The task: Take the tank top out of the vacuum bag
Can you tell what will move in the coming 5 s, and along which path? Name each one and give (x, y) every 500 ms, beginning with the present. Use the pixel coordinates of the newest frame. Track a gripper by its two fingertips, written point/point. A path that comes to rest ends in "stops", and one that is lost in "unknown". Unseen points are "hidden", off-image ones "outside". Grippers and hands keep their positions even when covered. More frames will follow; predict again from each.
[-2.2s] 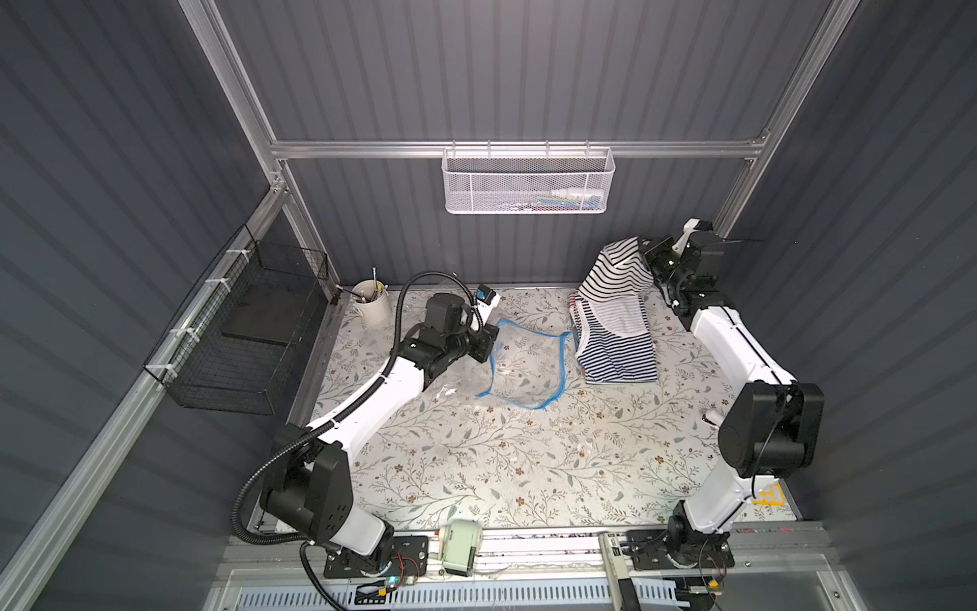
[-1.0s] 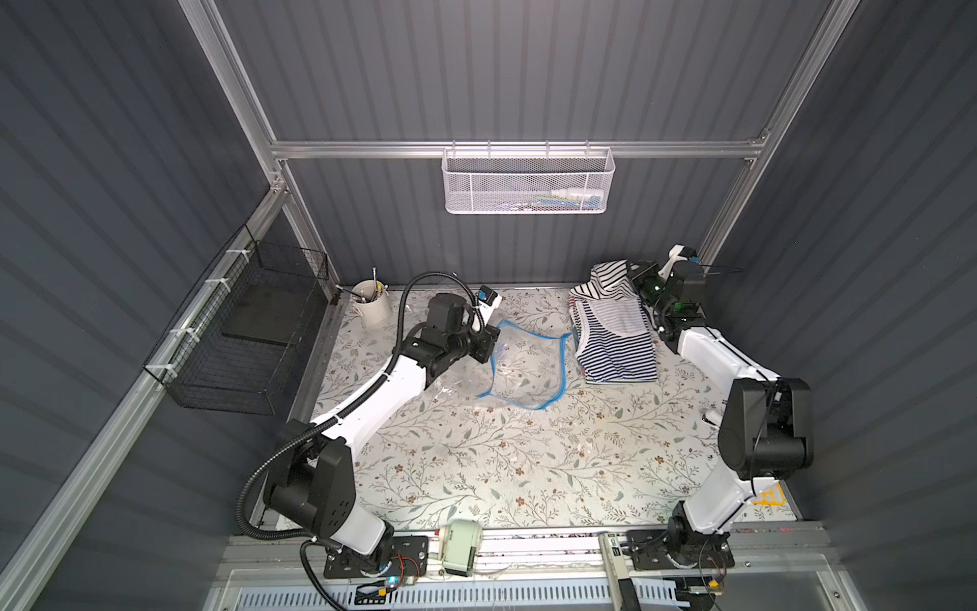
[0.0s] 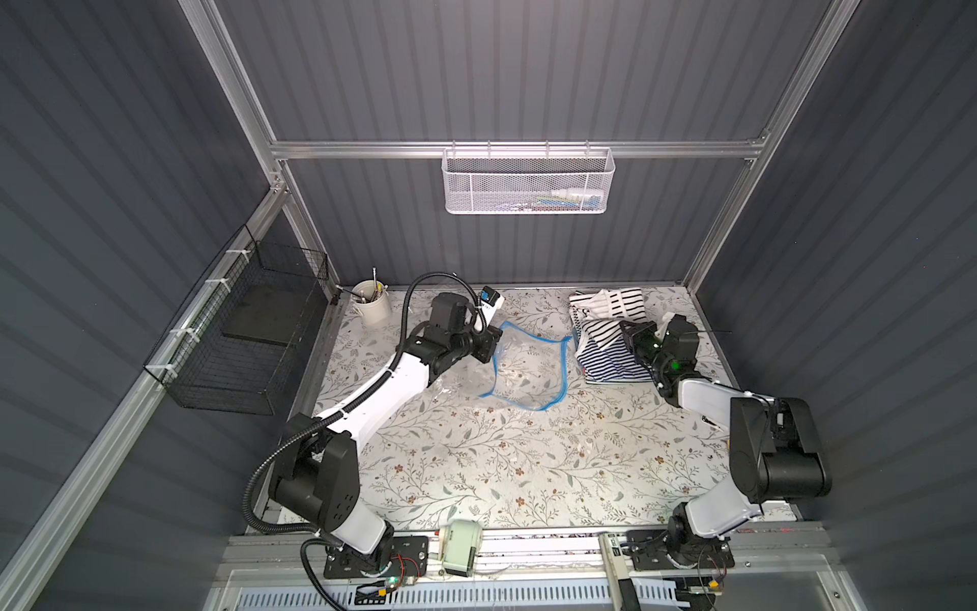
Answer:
black-and-white striped tank top: (609, 313) (612, 330) (614, 333) stops
robot's right gripper: (620, 323)/(620, 324) (618, 347)/(618, 351) (613, 360)/(614, 368) (609, 368)/(609, 369) (610, 366)/(610, 366) (610, 371)/(612, 388) (644, 384)/(646, 405) (639, 384)/(638, 396) (643, 377)/(643, 378) (662, 354)/(662, 355) (656, 359)/(666, 370)

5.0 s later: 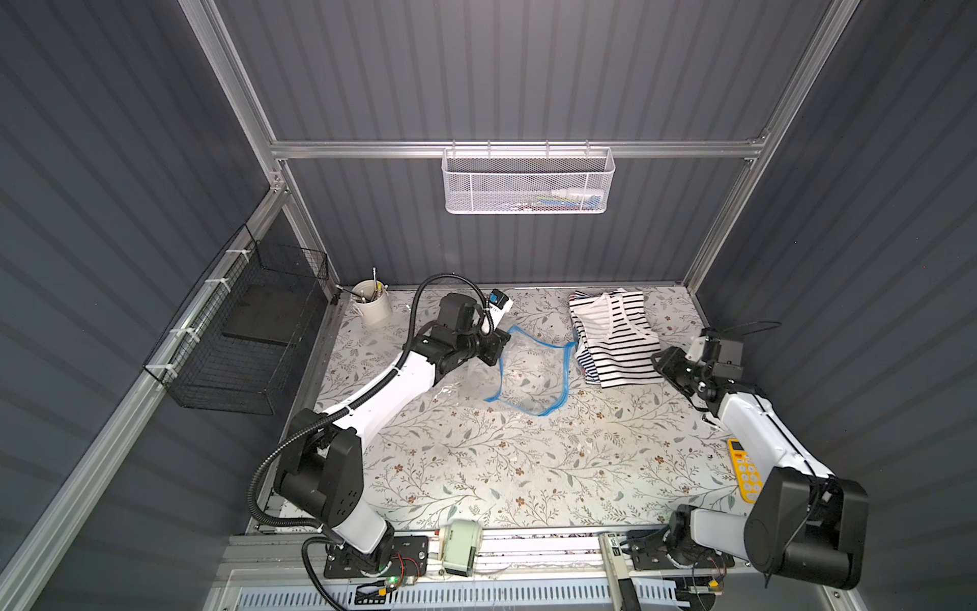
robot's left gripper: (510, 338)/(510, 338) (510, 339)/(510, 339) (510, 339)/(510, 339) (510, 339)/(510, 339) (510, 339)/(510, 339) (510, 339)/(510, 339) (508, 336)/(518, 344) (499, 311)/(520, 322) (486, 391)/(511, 394) (490, 354)/(520, 360) (402, 368)/(441, 372)
robot's right gripper: (652, 358)/(663, 368) (594, 365)/(608, 366) (600, 371)/(612, 370) (596, 371)/(607, 370) (599, 373)/(601, 372) (597, 365)/(597, 365) (579, 375)/(592, 375) (604, 368)/(624, 372) (607, 383)/(629, 389) (647, 372)/(677, 393) (657, 399)/(693, 413)

